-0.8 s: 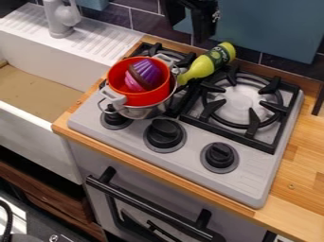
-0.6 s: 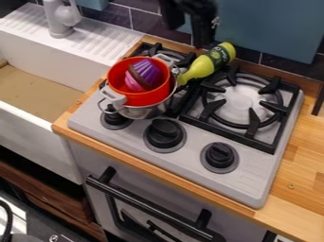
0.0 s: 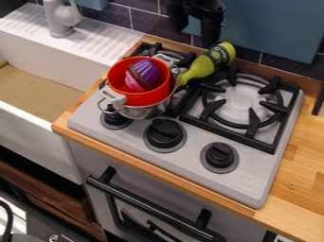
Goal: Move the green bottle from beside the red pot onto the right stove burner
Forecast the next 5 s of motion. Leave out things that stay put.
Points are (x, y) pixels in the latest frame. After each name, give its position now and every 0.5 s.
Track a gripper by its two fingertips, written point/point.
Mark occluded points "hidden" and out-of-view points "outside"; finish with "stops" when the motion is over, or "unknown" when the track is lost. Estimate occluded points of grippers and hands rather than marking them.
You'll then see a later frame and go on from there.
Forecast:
green olive oil bottle: (209, 63) (208, 63) (206, 62) (204, 61) (210, 63) (218, 66) (226, 69) (238, 79) (247, 88) stops
black robot gripper: (179, 30)/(208, 46) (184, 43)/(213, 57) (187, 49)/(214, 61) (190, 55)/(215, 66) (197, 59)/(222, 69) (205, 61)/(231, 71) (213, 64)/(240, 74) (226, 74)/(254, 84) (233, 81)/(265, 93) (228, 78)/(267, 92) (223, 74)/(269, 90)

